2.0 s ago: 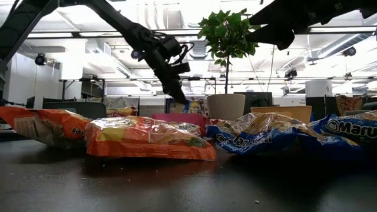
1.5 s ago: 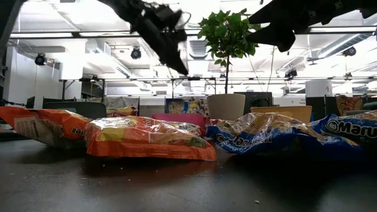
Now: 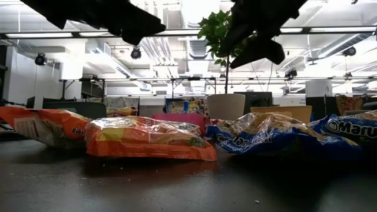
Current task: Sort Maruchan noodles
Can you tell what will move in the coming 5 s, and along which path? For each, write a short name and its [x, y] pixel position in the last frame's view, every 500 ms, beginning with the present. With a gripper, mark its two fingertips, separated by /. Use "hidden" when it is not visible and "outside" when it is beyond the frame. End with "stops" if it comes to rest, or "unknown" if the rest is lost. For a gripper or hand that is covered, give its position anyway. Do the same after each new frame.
left gripper: [164, 30]/[165, 26] [155, 33]/[156, 28] [153, 20]/[155, 16] [137, 39]/[140, 35] [115, 27]/[118, 20] [103, 33]/[107, 27] [110, 33]/[112, 28] [113, 39]/[114, 34] [115, 44]/[116, 39] stops
right gripper: [219, 53]/[230, 67] [212, 73]/[225, 82] [215, 84]/[229, 90] [207, 90]/[221, 96] [199, 83]/[211, 88] [214, 91]/[221, 92] [219, 105]/[223, 103] [218, 109]/[222, 107] [218, 112]/[222, 110] [219, 121]/[223, 120] [220, 131]/[224, 130]

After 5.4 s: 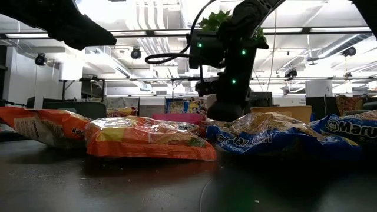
red Maruchan noodle packet: [227, 133] [222, 129] [220, 125] [219, 129] [219, 129] [219, 129] [219, 129] [220, 127] [221, 125] stops
orange Maruchan noodle packet: [147, 139] [147, 139] [139, 140] stops
left gripper: [115, 44]/[116, 39] [115, 44]/[116, 39] [115, 43]/[117, 38] [115, 43]/[117, 38] [121, 37]/[122, 32] [142, 34]/[143, 25] [167, 51]/[170, 43] [183, 67]/[187, 58] [186, 89]/[196, 73] [192, 109]/[206, 94] [197, 114]/[210, 102]
right gripper: [221, 139]/[226, 137] [224, 127]/[229, 125] [228, 125]/[232, 123] [227, 122]/[232, 121] [236, 90]/[241, 98] [253, 88]/[260, 101] [247, 109]/[254, 117] [246, 127]/[252, 130] [248, 132]/[254, 134] [248, 132]/[254, 134] [247, 124]/[254, 126]

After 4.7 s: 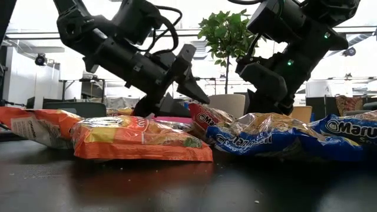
red Maruchan noodle packet: [221, 125] [221, 123] [221, 122] [221, 120] [206, 82] [195, 60] [185, 39] [180, 37] [175, 42] [164, 53] [132, 77]
left gripper: [194, 117]/[209, 102] [199, 113]/[211, 102] [203, 110]/[213, 102] [207, 106]/[215, 102] [201, 61]/[206, 58] [191, 39]/[196, 34] [181, 16]/[186, 11] [180, 12]/[185, 9] [151, 8]/[155, 4] [119, 5]/[122, 0] [100, 6]/[101, 0]
right gripper: [248, 132]/[254, 134] [246, 118]/[253, 121] [245, 103]/[252, 108] [243, 88]/[250, 94] [251, 26]/[253, 43] [227, 22]/[237, 35] [203, 19]/[221, 28] [189, 27]/[198, 30] [180, 34]/[186, 36] [165, 47]/[170, 48] [130, 73]/[135, 74]

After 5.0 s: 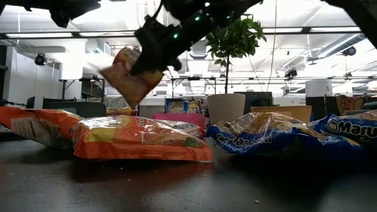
red Maruchan noodle packet: [132, 77] [123, 87] [115, 97] [115, 107] [117, 116] stops
blue Maruchan noodle packet: [280, 137] [280, 137] [280, 137] [280, 137] [280, 137] [280, 137] [280, 137] [280, 137] [280, 137] [257, 136] [237, 137]
left gripper: [100, 6]/[101, 0] [99, 6]/[99, 0] [99, 5]/[98, 0] [98, 5]/[97, 0] [99, 6]/[98, 0] [104, 8]/[105, 1] [116, 12]/[118, 4] [128, 15]/[131, 7] [134, 25]/[137, 17] [140, 29]/[143, 21] [145, 37]/[148, 27]
right gripper: [130, 73]/[135, 74] [121, 85]/[127, 86] [113, 98]/[118, 98] [114, 89]/[123, 90] [123, 75]/[134, 77] [156, 66]/[165, 72] [206, 88]/[213, 92] [256, 110]/[262, 112] [244, 115]/[250, 117] [229, 121]/[234, 122] [214, 120]/[220, 122]

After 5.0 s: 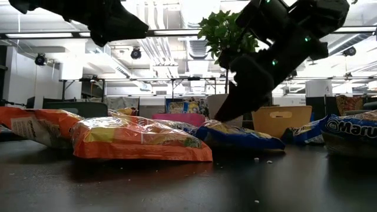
blue Maruchan noodle packet: [237, 137] [237, 137] [237, 137] [237, 137] [238, 137] [236, 136] [234, 133] [231, 131] [228, 127] [224, 123] [221, 119]
orange Maruchan noodle packet: [139, 140] [139, 140] [139, 140] [139, 140] [139, 138] [139, 138] [137, 138] [136, 138] [133, 139] [131, 139] [129, 140]
left gripper: [145, 37]/[148, 27] [163, 51]/[166, 41] [180, 66]/[183, 56] [194, 85]/[198, 75] [198, 122]/[202, 115] [199, 137]/[203, 131] [198, 138]/[202, 131] [197, 138]/[201, 131] [197, 126]/[201, 118] [198, 106]/[202, 96] [199, 86]/[203, 74]
right gripper: [214, 120]/[220, 122] [229, 118]/[235, 124] [243, 117]/[251, 125] [252, 117]/[262, 127] [240, 119]/[257, 131] [230, 118]/[247, 129] [221, 116]/[234, 124] [213, 114]/[222, 118] [210, 109]/[217, 112] [211, 102]/[217, 104] [213, 94]/[218, 97]

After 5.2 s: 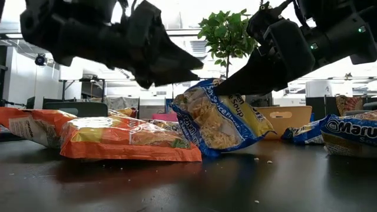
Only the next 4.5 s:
blue Maruchan noodle packet: [219, 118] [220, 119] [221, 119] [218, 105] [198, 57] [191, 63] [187, 85] [184, 107] [183, 113] [183, 115]
left gripper: [199, 78]/[204, 65] [204, 92]/[211, 83] [204, 96]/[209, 91] [201, 82]/[205, 78] [185, 38]/[189, 35] [182, 49]/[186, 46] [184, 75]/[188, 72] [186, 101]/[189, 98] [182, 100]/[186, 95] [187, 75]/[190, 72]
right gripper: [213, 91]/[218, 94] [213, 91]/[218, 94] [214, 91]/[218, 94] [216, 62]/[222, 71] [232, 33]/[233, 47] [236, 34]/[236, 46] [237, 40]/[237, 51] [237, 47]/[238, 56] stops

